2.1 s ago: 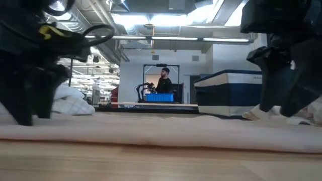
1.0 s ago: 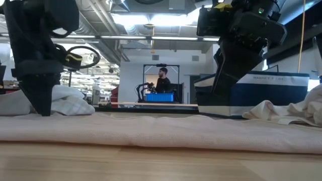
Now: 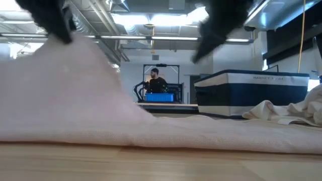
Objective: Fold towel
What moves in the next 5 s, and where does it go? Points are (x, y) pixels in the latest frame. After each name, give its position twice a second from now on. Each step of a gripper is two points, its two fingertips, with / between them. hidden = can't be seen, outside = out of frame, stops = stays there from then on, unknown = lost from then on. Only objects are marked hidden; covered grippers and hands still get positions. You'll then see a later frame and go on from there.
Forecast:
pink towel: (133, 113) (128, 103) (138, 113) (148, 122) (156, 130) (156, 130) (156, 130) (156, 128) (161, 124) (188, 111) (193, 111)
robot's left gripper: (73, 41)/(73, 40) (101, 16)/(101, 15) (107, 2)/outside (103, 36)/(99, 27) (60, 55)/(50, 47) (38, 85)/(27, 80) (39, 107)/(28, 103) (42, 107)/(32, 103) (41, 94)/(30, 90) (59, 91)/(59, 91) (57, 101)/(46, 104)
robot's right gripper: (196, 52)/(193, 59) (121, 11)/(125, 23) (108, 19)/(110, 30) (133, 1)/(133, 1) outside (198, 16)/(197, 19) (160, 108)/(160, 113) (136, 102)/(139, 109) (146, 65)/(146, 65) outside outside

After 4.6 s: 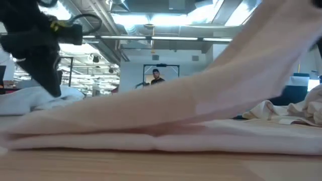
pink towel: (194, 108) (192, 112) (191, 116) (191, 115) (181, 70) (171, 48) (158, 43) (150, 40) (146, 38) (149, 44) (155, 53)
robot's left gripper: (59, 96)/(57, 98) (59, 101)/(48, 105) (53, 112)/(38, 116) (49, 112)/(48, 112) outside outside outside outside outside outside outside

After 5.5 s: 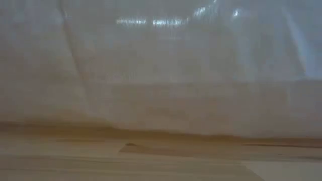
pink towel: (161, 63) (159, 85) (158, 100) (158, 106) (157, 111) (158, 119) (158, 121) (158, 123) (158, 125) (159, 128) (161, 130)
robot's left gripper: outside (21, 6)/(21, 6) (55, 66)/(55, 66) (55, 80)/(55, 80) (52, 81)/(52, 82) (46, 76)/(45, 83) (36, 113)/(29, 119) (25, 119)/(20, 126) (48, 97)/(42, 101) (22, 97)/(8, 97) (45, 102)/(34, 103)
robot's right gripper: outside (271, 25)/(271, 25) (254, 83)/(254, 83) (248, 89)/(248, 89) (239, 90)/(239, 89) (250, 91)/(249, 85) (255, 110)/(244, 106) outside/(293, 132) (231, 101)/(226, 97) (310, 125)/(283, 123) (267, 97)/(250, 96)

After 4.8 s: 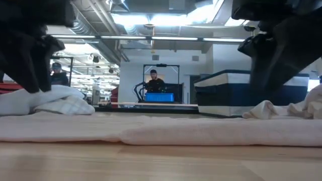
pink towel: (161, 130) (161, 130) (161, 130) (161, 130) (159, 130) (159, 130) (160, 131) (161, 121) (163, 112) (164, 108) (164, 103)
robot's left gripper: (49, 92)/(39, 93) (43, 106)/(29, 108) outside outside outside outside outside outside outside outside outside
robot's right gripper: (269, 89)/(253, 91) (273, 105)/(252, 103) outside/(320, 91) outside outside outside outside outside outside outside (308, 77)/(307, 77)

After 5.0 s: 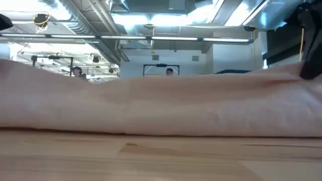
pink towel: (164, 103) (156, 105) (148, 108) (139, 109) (130, 110) (125, 113) (128, 117) (141, 121) (153, 124) (164, 127) (164, 127)
robot's left gripper: outside (5, 85)/(5, 85) (8, 94)/(8, 94) (8, 94)/(8, 94) (10, 94)/(10, 94) (10, 94)/(10, 94) (11, 81)/(5, 81) outside outside outside outside
robot's right gripper: (308, 77)/(307, 77) (277, 90)/(276, 90) (250, 89)/(250, 89) (244, 96)/(243, 95) (229, 100)/(229, 100) (214, 94)/(214, 94) (218, 89)/(220, 82) (219, 122)/(222, 116) (267, 128)/(258, 129) (291, 86)/(275, 86) (284, 106)/(276, 112)

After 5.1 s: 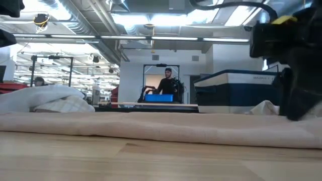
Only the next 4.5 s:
pink towel: (164, 127) (164, 127) (165, 127) (166, 127) (166, 127) (166, 127) (165, 126) (164, 126) (159, 122) (150, 107)
robot's left gripper: outside outside (24, 92)/(17, 95) (25, 109)/(27, 108) (21, 114)/(22, 111) (14, 114)/(13, 113) (22, 95)/(22, 95) (23, 95)/(22, 94) (8, 74)/(8, 73) outside
robot's right gripper: (292, 117)/(283, 123) (300, 103)/(286, 117) (273, 94)/(265, 105) (269, 97)/(262, 106) (268, 97)/(261, 106) (268, 97)/(261, 107) (282, 103)/(273, 112) (293, 108)/(284, 118) (274, 104)/(273, 104) (252, 67)/(252, 67)

